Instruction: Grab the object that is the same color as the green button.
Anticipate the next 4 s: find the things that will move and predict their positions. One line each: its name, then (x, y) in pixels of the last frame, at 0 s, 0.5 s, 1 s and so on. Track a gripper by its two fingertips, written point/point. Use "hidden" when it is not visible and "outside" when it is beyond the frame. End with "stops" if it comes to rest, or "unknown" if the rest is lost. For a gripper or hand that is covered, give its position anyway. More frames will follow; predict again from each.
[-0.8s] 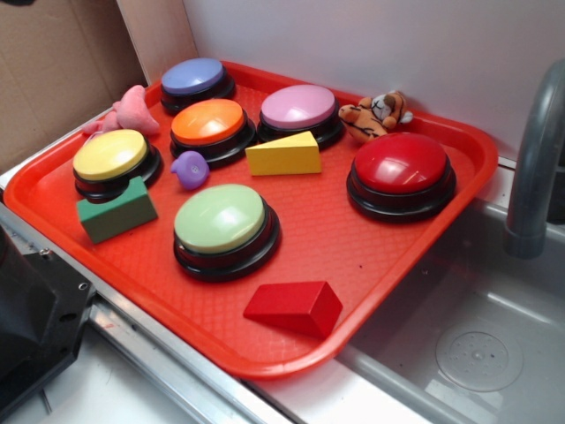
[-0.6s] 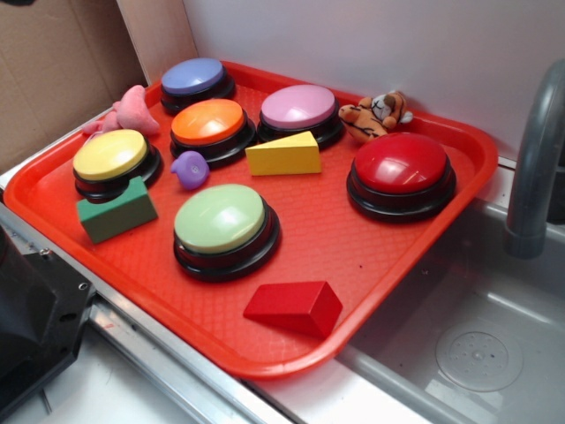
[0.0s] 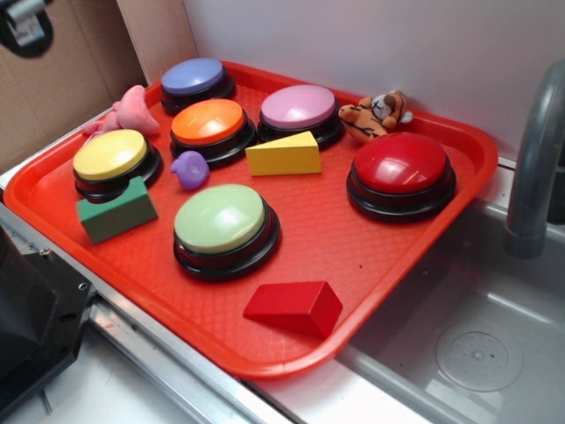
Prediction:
green block: (117, 212) (117, 212) (117, 212) (117, 212) (117, 212) (120, 211) (121, 214) (120, 205) (128, 150)
robot's right gripper: (9, 31)/(45, 54) (46, 93)/(76, 124) (73, 134)/(97, 171) (109, 166)/(128, 204) (124, 186)/(141, 227) (127, 200)/(145, 242) (133, 217)/(148, 249) (136, 225)/(145, 244) (143, 167)/(155, 180)

